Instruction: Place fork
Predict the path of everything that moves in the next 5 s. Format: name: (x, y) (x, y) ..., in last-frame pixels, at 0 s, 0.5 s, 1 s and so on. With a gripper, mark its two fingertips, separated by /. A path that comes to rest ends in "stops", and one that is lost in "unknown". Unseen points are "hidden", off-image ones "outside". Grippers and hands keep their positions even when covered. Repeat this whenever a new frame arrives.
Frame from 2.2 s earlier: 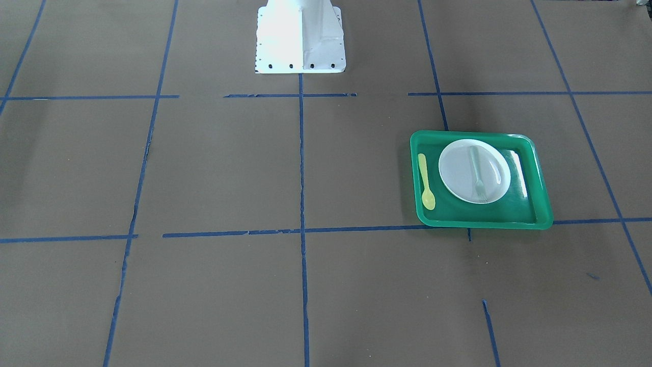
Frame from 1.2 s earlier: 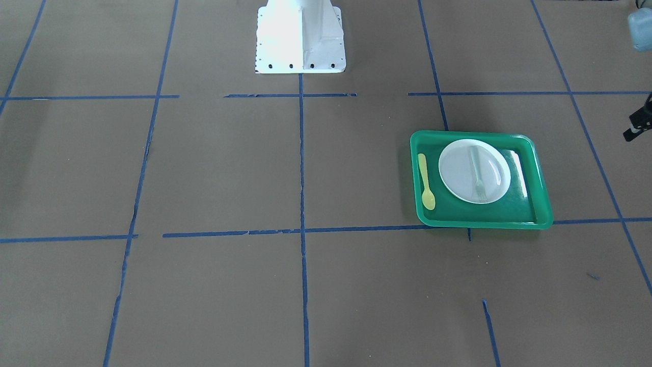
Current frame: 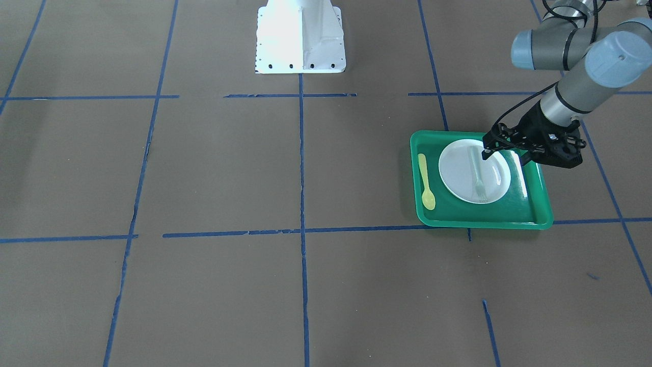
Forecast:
pale green plastic fork: (477, 172) (477, 172) (477, 172) (477, 172) (476, 172) (476, 172) (478, 171) (494, 172) (511, 173) (519, 174) (519, 176)
robot's left gripper: (519, 162)/(485, 156) (501, 171)/(468, 168) (496, 171)/(464, 170) (495, 172)/(463, 171) (490, 173)/(462, 172) (484, 174)/(465, 173) (476, 173)/(471, 173) (487, 162)/(482, 162) (513, 169)/(507, 168) (522, 172)/(516, 171) (529, 173)/(519, 172)

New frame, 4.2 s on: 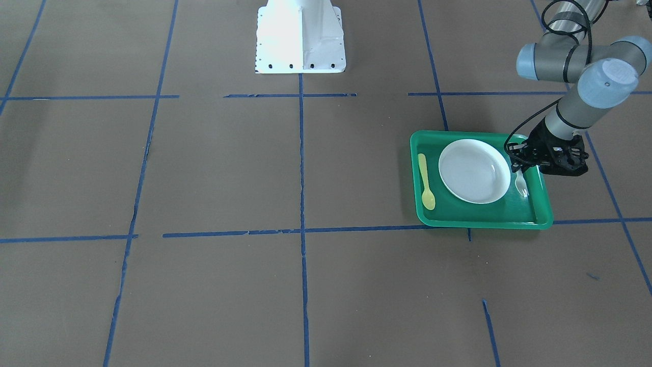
robot's left gripper: (519, 170)/(513, 170) (525, 172)/(519, 172) (535, 174)/(515, 172) (580, 176)/(542, 170) outside/(617, 160) outside outside outside outside outside outside

